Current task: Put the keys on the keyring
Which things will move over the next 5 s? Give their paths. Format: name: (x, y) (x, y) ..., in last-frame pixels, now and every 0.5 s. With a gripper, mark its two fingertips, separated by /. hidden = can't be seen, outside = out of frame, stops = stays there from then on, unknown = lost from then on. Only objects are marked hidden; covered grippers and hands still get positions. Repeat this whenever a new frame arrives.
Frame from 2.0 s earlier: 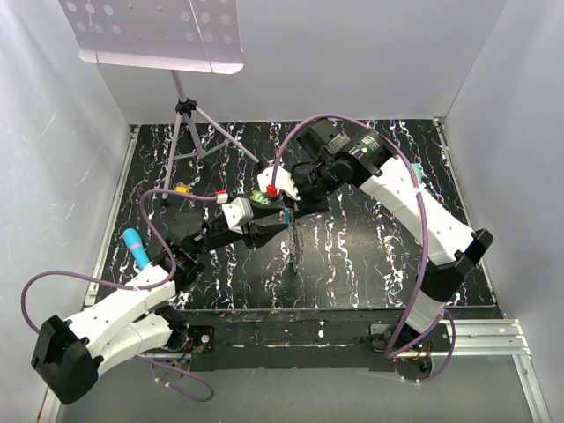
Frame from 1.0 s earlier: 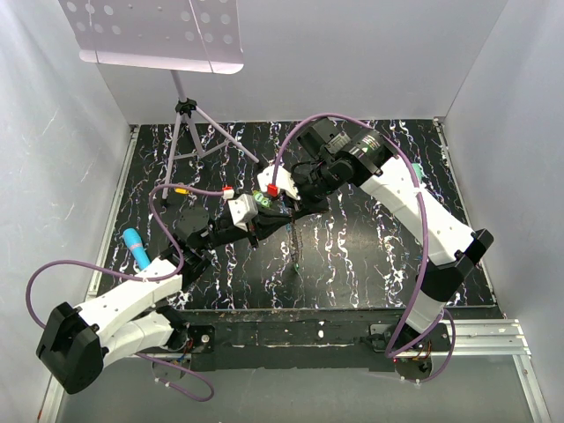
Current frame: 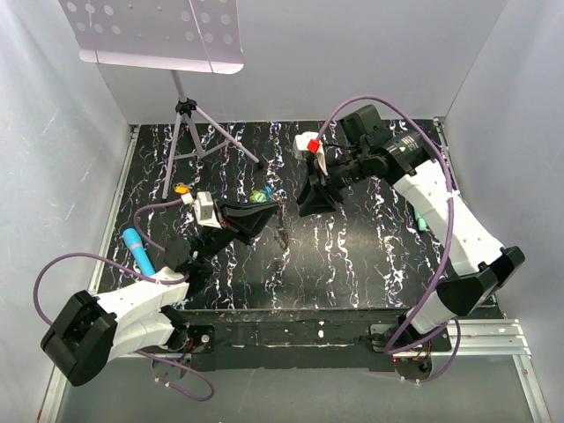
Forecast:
large metal keyring with tagged keys: (281, 223) (279, 233) (279, 226) (280, 225) (280, 231) (281, 227) (285, 231) (297, 225) (296, 226) (295, 230) (289, 228)
robot's left gripper: (277, 202)/(278, 204) (276, 201)/(277, 202) (274, 199)/(274, 200) (273, 199)/(274, 201) (275, 203)/(276, 205) (275, 203)/(276, 205) (271, 198)/(278, 214) (264, 197)/(281, 230) (282, 202)/(291, 228) (290, 203)/(295, 218) (293, 205)/(295, 211)
robot's right gripper: (298, 213)/(296, 203) (286, 208)/(285, 198) (281, 213)/(281, 213) (289, 212)/(288, 205) (287, 205)/(285, 195) (279, 207)/(278, 203) (281, 207)/(281, 207) (299, 202)/(299, 202) (296, 203)/(296, 203) (295, 206)/(295, 206) (294, 207)/(294, 207)

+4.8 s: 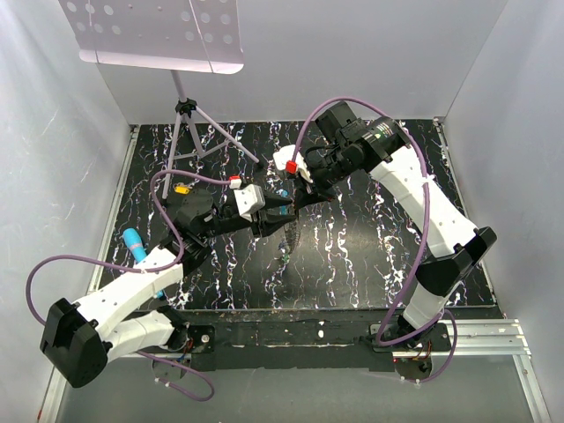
large metal keyring with tagged keys: (291, 230) (286, 223) (280, 217) (275, 210) (277, 212) (280, 215) (278, 216) (274, 215) (269, 214) (274, 218) (279, 221)
robot's left gripper: (292, 202)/(296, 215) (294, 206)/(295, 208) (285, 203)/(286, 205) (274, 183)/(274, 184) (274, 183)/(275, 184) (275, 183)/(275, 184) (275, 183)/(275, 184) (273, 181)/(274, 183) (273, 182)/(274, 183) (278, 188)/(279, 189) (278, 188)/(279, 189)
robot's right gripper: (295, 207)/(295, 207) (295, 208)/(295, 208) (307, 200)/(304, 187) (298, 193)/(296, 180) (282, 191)/(281, 185) (283, 190)/(282, 183) (282, 182)/(282, 181) (281, 184)/(281, 184) (280, 194)/(280, 185) (284, 194)/(282, 182) (282, 193)/(281, 189)

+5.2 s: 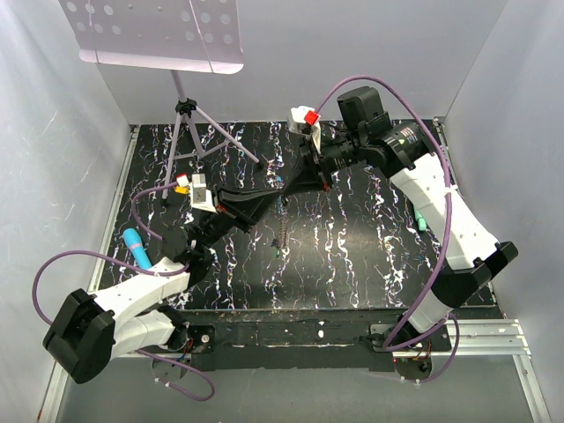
large metal keyring with tagged keys: (281, 223) (291, 229) (295, 228) (293, 236) (294, 235) (293, 240) (287, 236) (286, 242) (290, 231) stops
robot's left gripper: (278, 188)/(279, 189) (257, 176)/(273, 204) (276, 206)/(286, 231) (283, 203)/(288, 219) (290, 207)/(292, 217) (293, 213)/(294, 216) (288, 212)/(289, 214) (284, 206)/(285, 208) (288, 203)/(289, 204) (290, 202)/(290, 204) (285, 198)/(286, 200)
robot's right gripper: (281, 192)/(281, 192) (288, 201)/(288, 201) (297, 207)/(297, 207) (295, 214)/(295, 214) (295, 214)/(295, 214) (294, 216)/(294, 216) (297, 226)/(291, 210) (335, 222)/(334, 200) (332, 221)/(331, 197) (304, 206)/(302, 189) (299, 211)/(295, 200)

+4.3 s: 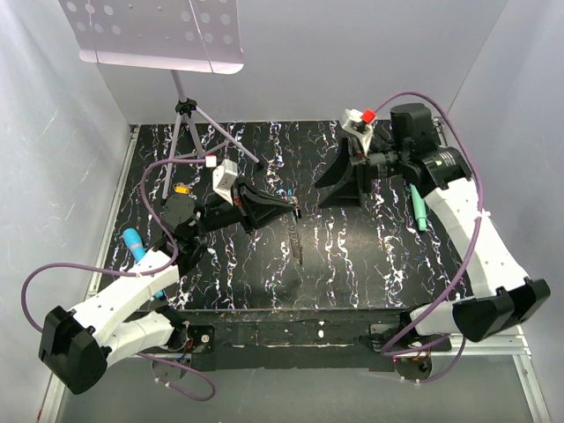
large metal keyring with tagged keys: (294, 230) (291, 229) (287, 229) (283, 228) (273, 223) (271, 224) (274, 229) (270, 233) (279, 236) (295, 232) (296, 235)
robot's left gripper: (292, 204)/(293, 205) (287, 200)/(287, 202) (285, 197)/(285, 199) (283, 196)/(283, 198) (277, 186)/(277, 188) (275, 190)/(275, 191) (278, 193)/(278, 194) (279, 193)/(279, 194) (278, 194)/(281, 206) (270, 205)/(281, 236) (285, 205)/(289, 220)
robot's right gripper: (317, 203)/(314, 185) (303, 208)/(299, 195) (294, 209)/(292, 204) (290, 204)/(290, 204) (279, 205)/(279, 205) (287, 207)/(285, 191) (286, 207)/(284, 194) (279, 206)/(278, 201) (282, 207)/(282, 207) (302, 210)/(302, 210) (300, 213)/(300, 213)

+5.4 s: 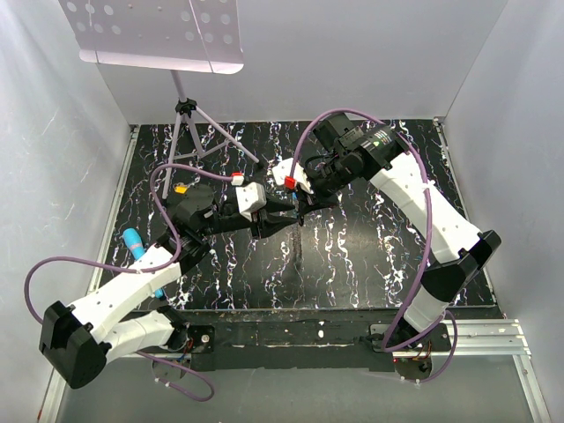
large metal keyring with tagged keys: (297, 238) (296, 237) (292, 234) (286, 224) (284, 213) (286, 216) (286, 219) (278, 216) (270, 214) (271, 219) (277, 230)
robot's left gripper: (295, 207)/(297, 219) (297, 212)/(298, 215) (292, 214)/(293, 216) (281, 189)/(282, 191) (281, 184)/(281, 186) (283, 183)/(283, 185) (282, 182)/(283, 184) (282, 181)/(282, 183) (279, 178)/(279, 180) (276, 184)/(276, 186) (282, 192)/(282, 194)
robot's right gripper: (299, 214)/(299, 214) (298, 215)/(298, 215) (298, 215)/(293, 199) (313, 209)/(309, 195) (299, 189)/(297, 179) (292, 187)/(291, 183) (290, 186)/(290, 186) (287, 193)/(287, 193) (281, 192)/(281, 192) (290, 195)/(289, 184) (292, 202)/(289, 190)

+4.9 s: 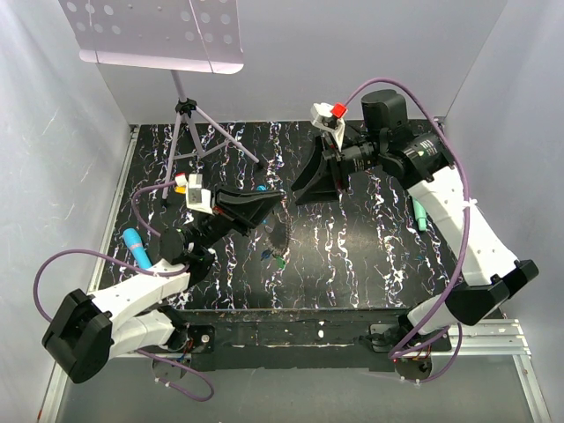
large metal keyring with tagged keys: (277, 230) (279, 230) (287, 225) (295, 222) (296, 223) (296, 222) (297, 225) (294, 230) (287, 226) (284, 222) (283, 221)
robot's left gripper: (281, 192)/(281, 193) (283, 192)/(283, 194) (279, 188)/(282, 203) (267, 192)/(279, 223) (284, 198)/(289, 216) (296, 198)/(298, 207) (296, 201)/(297, 203) (294, 206)/(294, 208) (285, 202)/(286, 204) (279, 196)/(280, 197) (279, 196)/(280, 197)
robot's right gripper: (293, 201)/(290, 188) (285, 201)/(284, 197) (286, 201)/(286, 201) (298, 197)/(298, 197) (298, 200)/(298, 200) (297, 202)/(297, 202) (298, 203)/(298, 203) (299, 206)/(296, 194) (313, 221)/(309, 207) (299, 210)/(295, 197) (292, 203)/(288, 191)

